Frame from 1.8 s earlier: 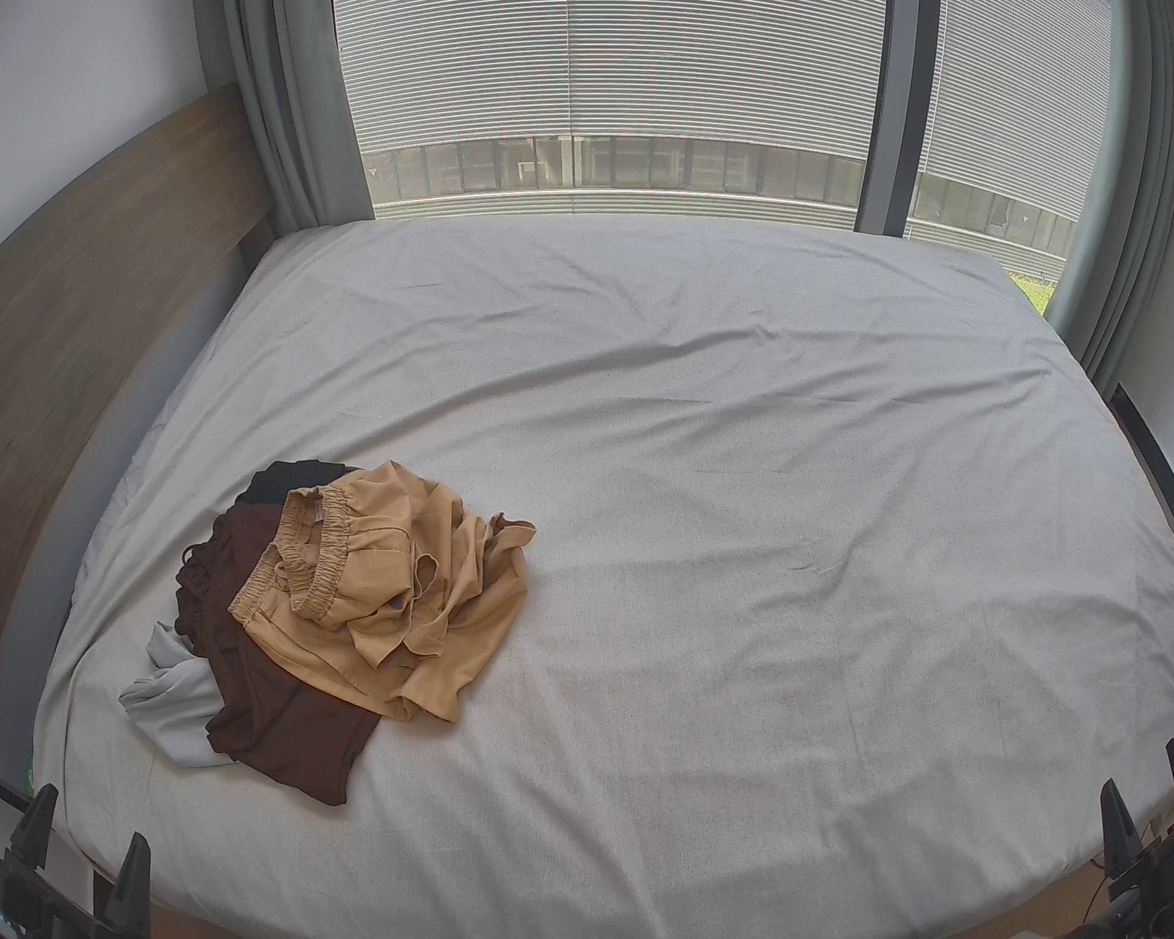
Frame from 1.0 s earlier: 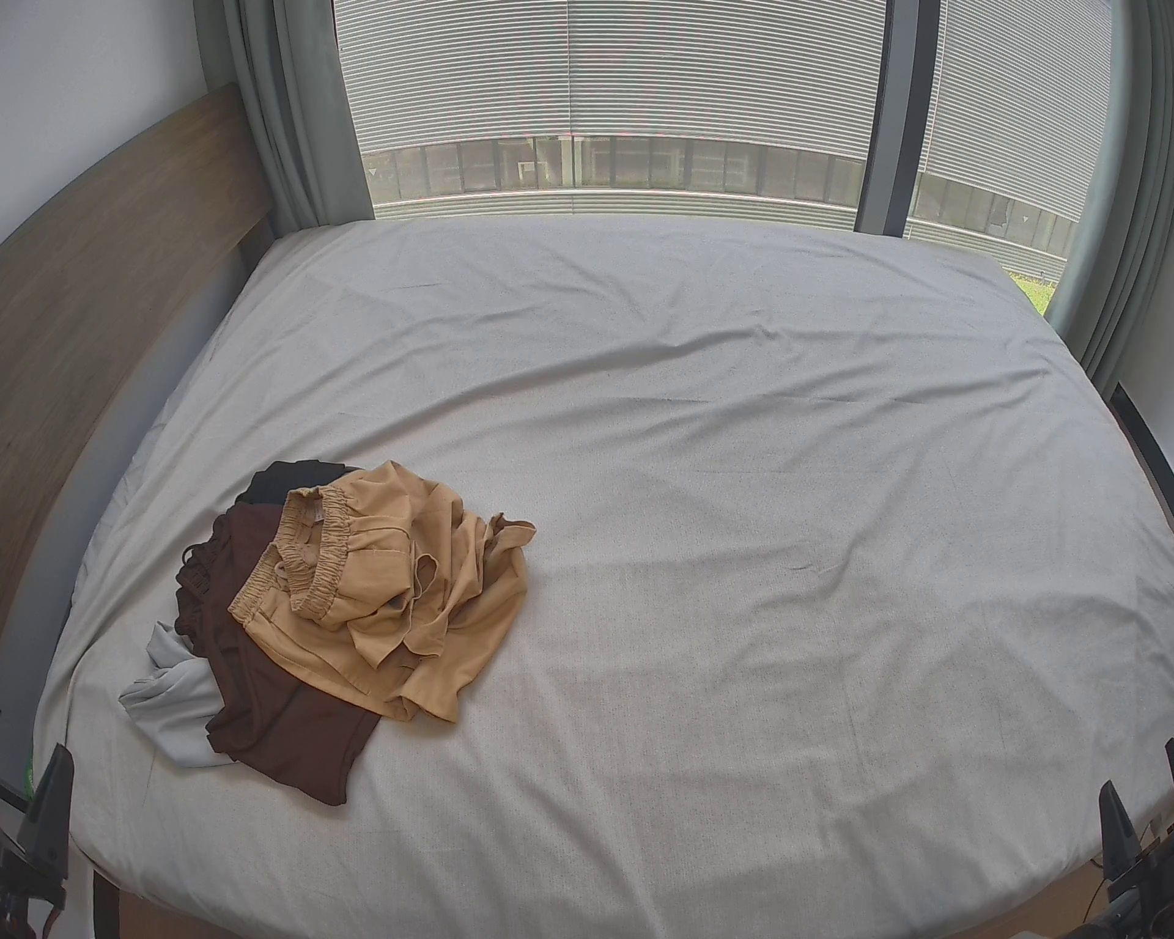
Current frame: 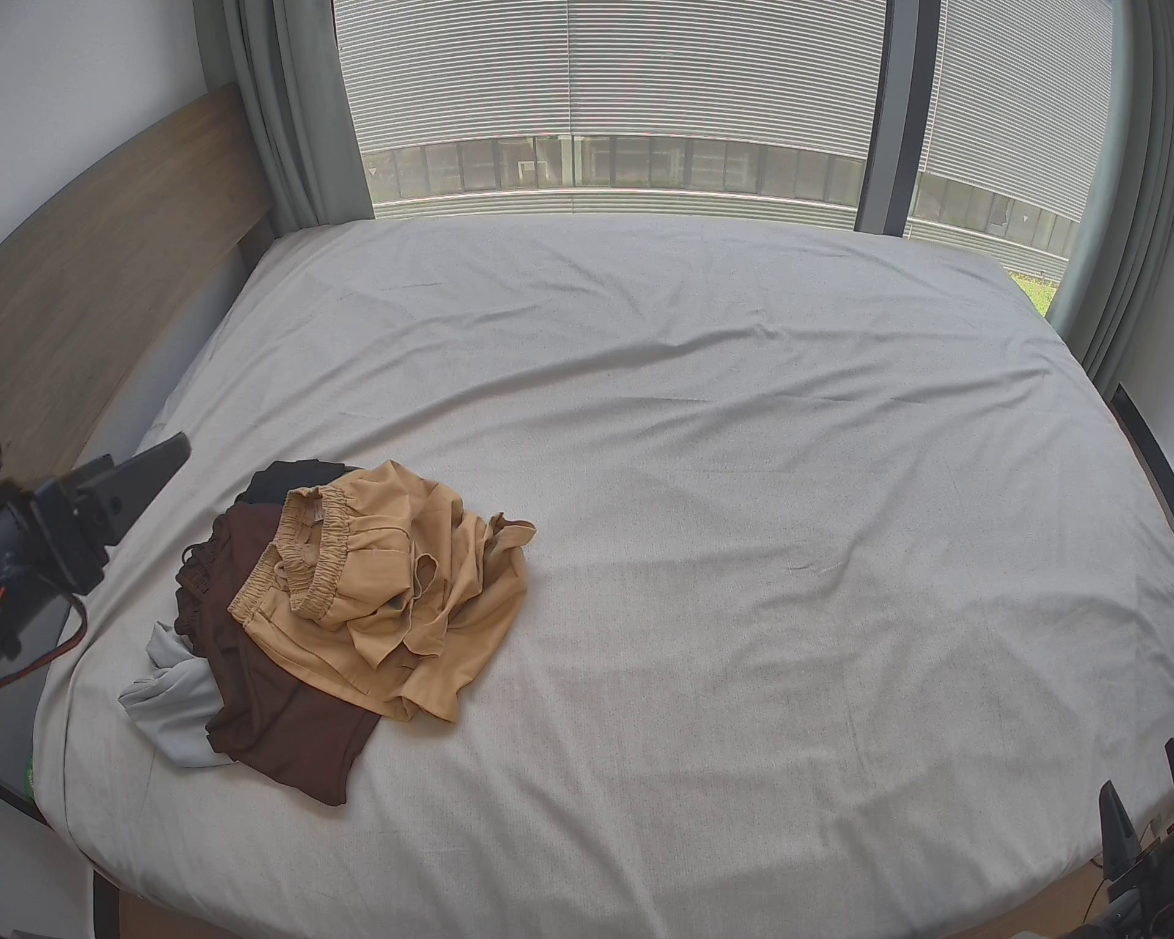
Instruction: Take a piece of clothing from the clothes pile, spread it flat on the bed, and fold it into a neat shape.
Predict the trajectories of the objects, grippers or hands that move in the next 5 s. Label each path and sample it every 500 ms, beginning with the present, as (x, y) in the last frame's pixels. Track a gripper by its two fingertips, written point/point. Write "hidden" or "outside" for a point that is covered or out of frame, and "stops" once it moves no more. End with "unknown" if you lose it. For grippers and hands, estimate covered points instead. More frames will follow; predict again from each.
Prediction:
robot's left gripper: (107, 457)/(178, 439) (197, 490)/(272, 467) (234, 502)/(307, 479) (268, 516)/(335, 495) (289, 530)/(353, 509) (313, 537)/(375, 518) (329, 550)/(391, 532) (347, 546)/(380, 537) (366, 541)/(369, 539) (360, 516)/(361, 512) (352, 468)/(352, 463)

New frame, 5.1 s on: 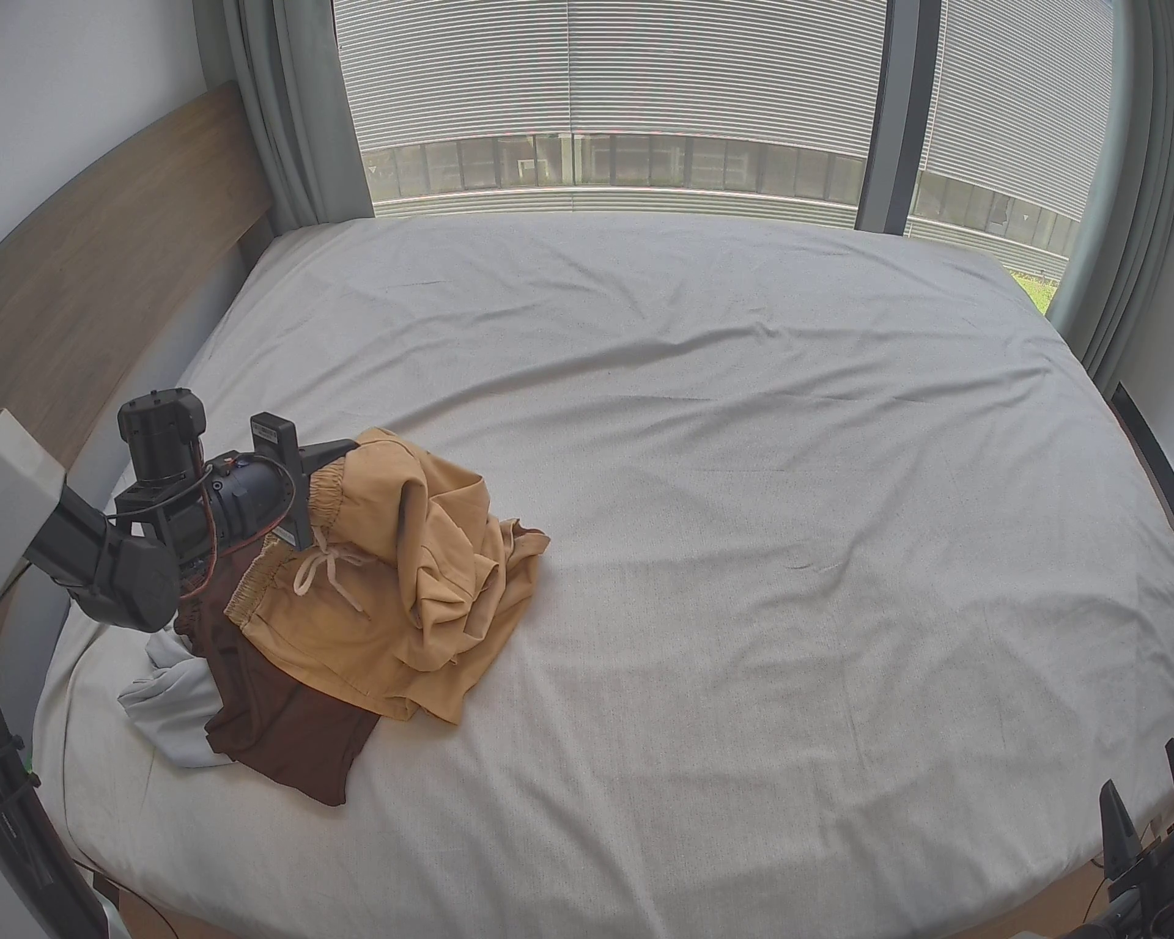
tan drawstring shorts: (394, 578) (400, 572) (445, 566) (490, 561) (534, 569) (578, 581) (714, 570) (734, 561) (664, 577) (618, 599) (610, 626)
robot's left gripper: (356, 453)/(355, 447) (394, 432)/(394, 425) (433, 400)/(432, 392) (505, 344)/(503, 335) (583, 343)/(581, 333) (648, 345)/(647, 336) (745, 291)/(743, 280) (752, 287)/(749, 277) (608, 355)/(606, 347) (517, 409)/(516, 403) (465, 502)/(467, 499)

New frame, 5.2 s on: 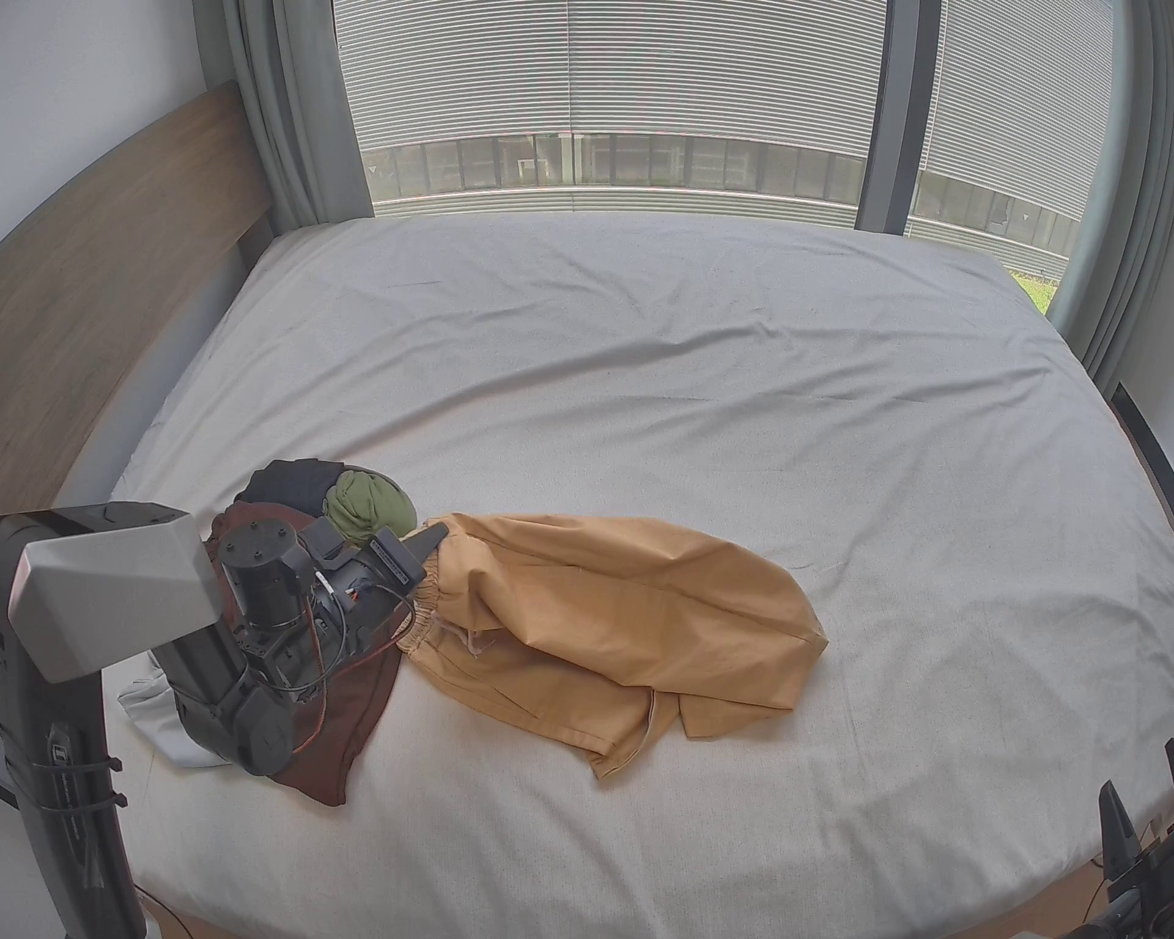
robot's right gripper: (1112, 777)/(1172, 738) (1120, 769)/outside outside (1084, 394)/(1095, 420) (930, 453)/(980, 467) (856, 546)/(909, 556) (823, 602)/(873, 615) (800, 639)/(848, 654) (784, 641)/(830, 657) (764, 626)/(804, 644) (758, 636)/(796, 654)

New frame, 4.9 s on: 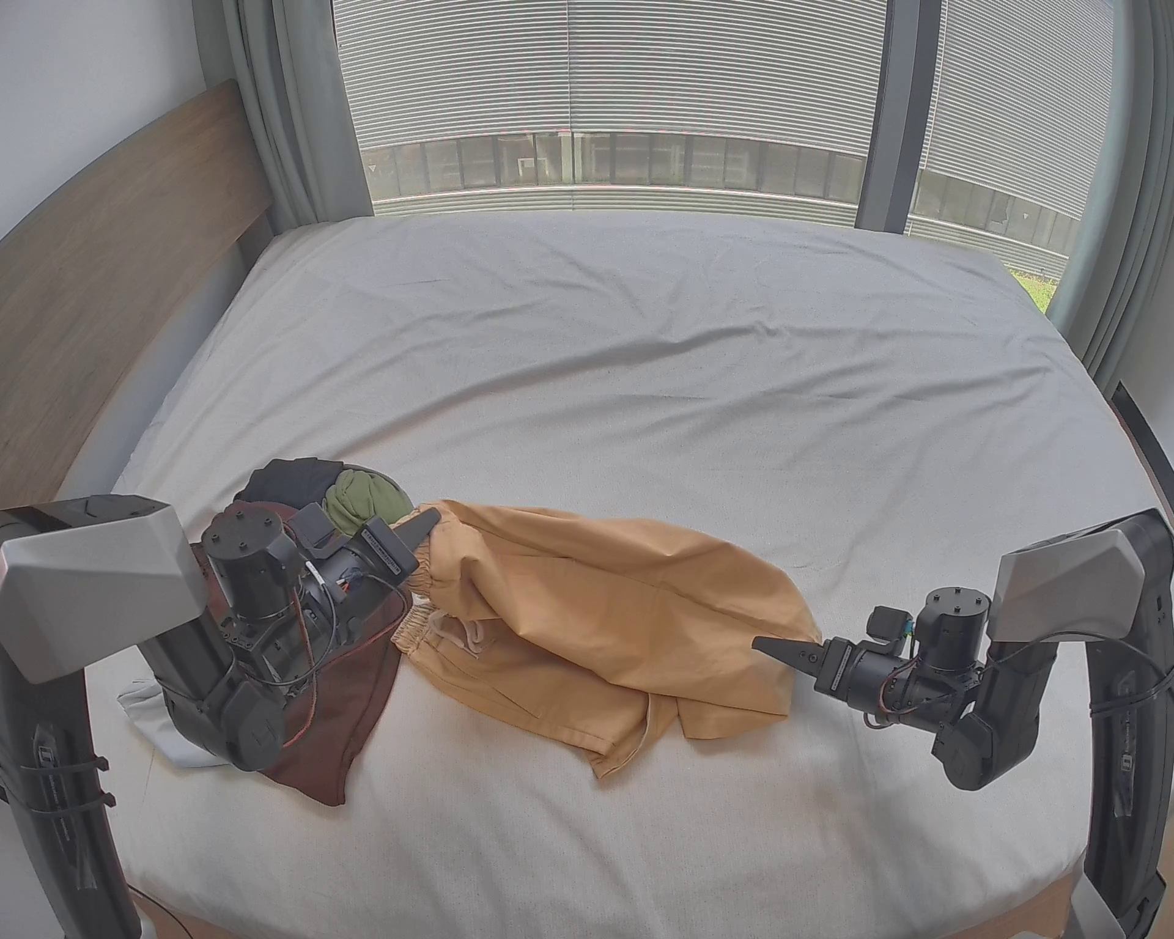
tan drawstring shorts: (602, 629) (604, 629) (604, 629) (604, 629) (604, 629) (614, 611) (624, 594) (624, 589) (624, 592) (621, 582) (620, 573)
robot's left gripper: (431, 515)/(434, 513) (427, 516)/(430, 514) (429, 519)/(432, 516) (432, 519)/(435, 517) (433, 520)/(436, 517) (427, 511)/(430, 508) (392, 484)/(394, 481) (391, 469)/(394, 465) (406, 483)/(410, 478) (386, 426)/(389, 421) (384, 434)/(386, 430)
robot's right gripper: (757, 637)/(795, 656) (774, 626)/(806, 643) (760, 635)/(793, 649) (743, 632)/(777, 644) (774, 625)/(776, 625) (823, 550)/(824, 551) (867, 504)/(868, 505) (876, 492)/(877, 493) (876, 488)/(877, 489) (876, 486)/(877, 487) (873, 474)/(874, 475)

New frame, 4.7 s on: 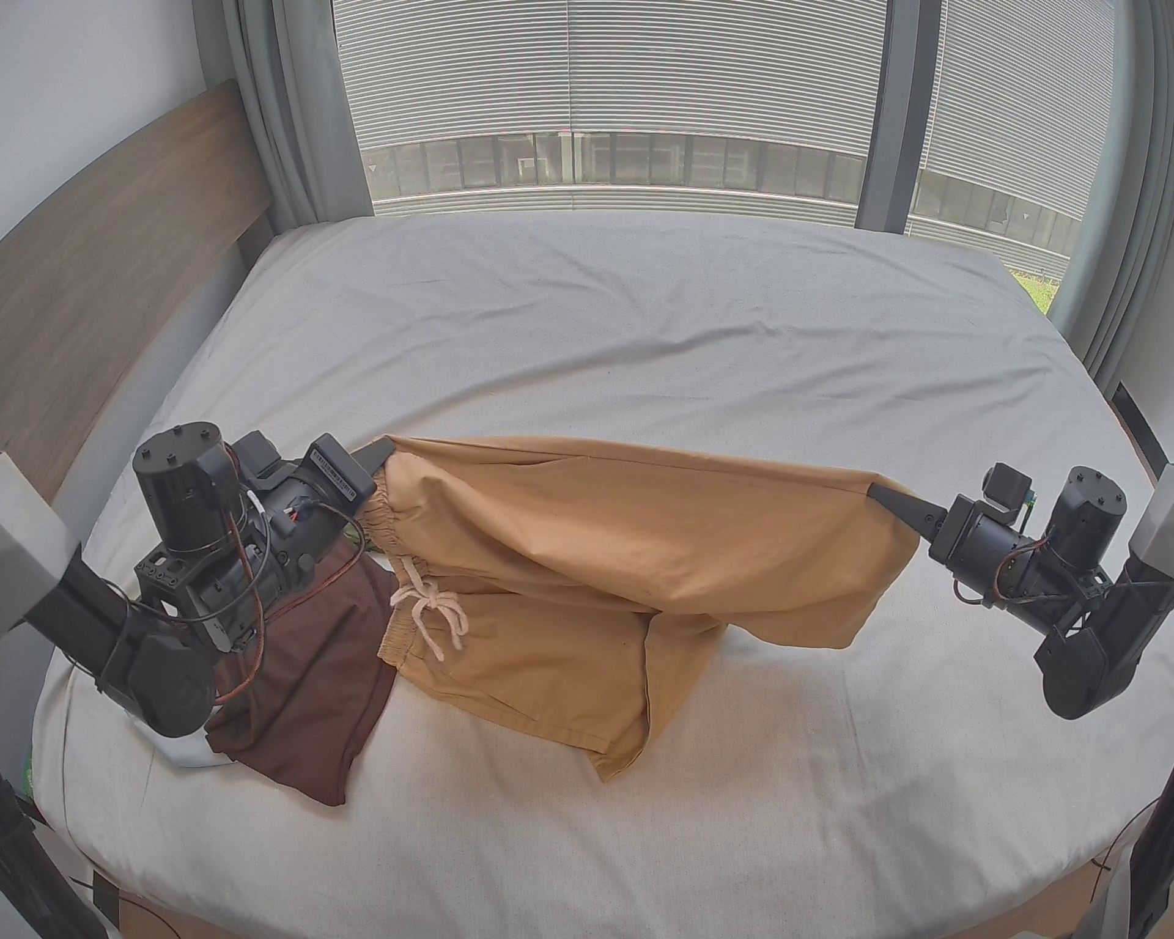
robot's left gripper: (383, 447)/(386, 443) (390, 438)/(393, 434) (402, 438)/(405, 434) (408, 414)/(410, 411) (423, 407)/(425, 405) (428, 407)/(431, 404) (422, 409)/(441, 387) (414, 447)/(456, 398) (389, 494)/(437, 446) (391, 525)/(445, 486) (393, 526)/(448, 487)
robot's right gripper: (876, 485)/(877, 486) (867, 456)/(868, 457) (849, 419)/(850, 421) (842, 402)/(843, 403) (844, 403)/(845, 405) (842, 411)/(843, 412) (831, 391)/(844, 401) (809, 428)/(844, 447) (758, 492)/(800, 500) (687, 588)/(742, 576) (636, 588)/(703, 575)

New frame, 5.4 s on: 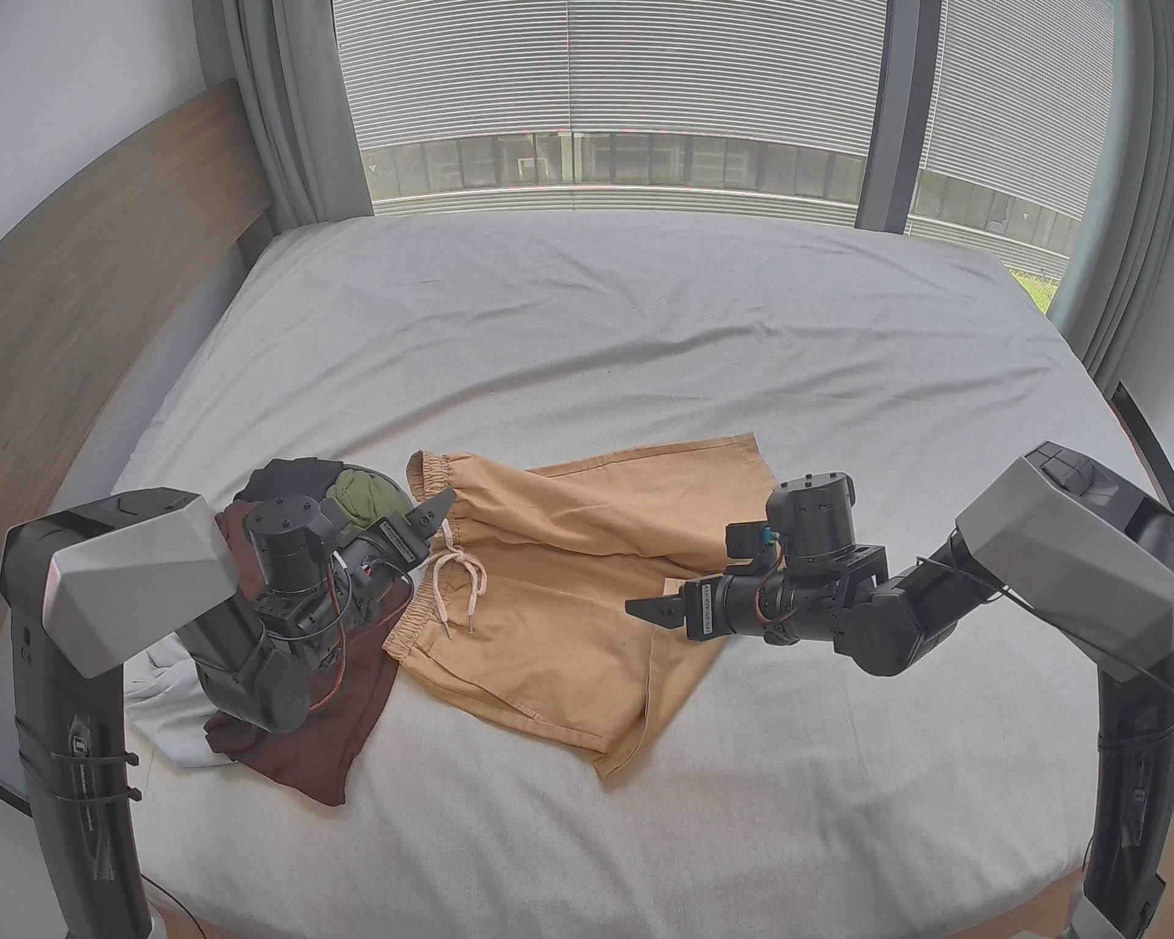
tan drawstring shorts: (604, 585) (604, 585) (604, 585) (604, 585) (604, 581) (608, 579) (621, 595) (635, 603) stops
robot's left gripper: (396, 531)/(450, 493) (394, 532)/(449, 494) (394, 532)/(448, 494) (393, 528)/(446, 490) (393, 528)/(446, 490) (395, 530)/(449, 493) (397, 531)/(450, 494) (397, 532)/(451, 495) (397, 534)/(451, 496) (390, 544)/(446, 509) (362, 574)/(425, 554)
robot's right gripper: (630, 598)/(699, 584) (624, 619)/(697, 602) (622, 619)/(699, 597) (633, 628)/(703, 607) (677, 621)/(680, 620) (761, 608)/(765, 608) (805, 625)/(808, 625) (855, 599)/(858, 598) (854, 585)/(858, 585) (820, 554)/(892, 557) (825, 545)/(897, 548)

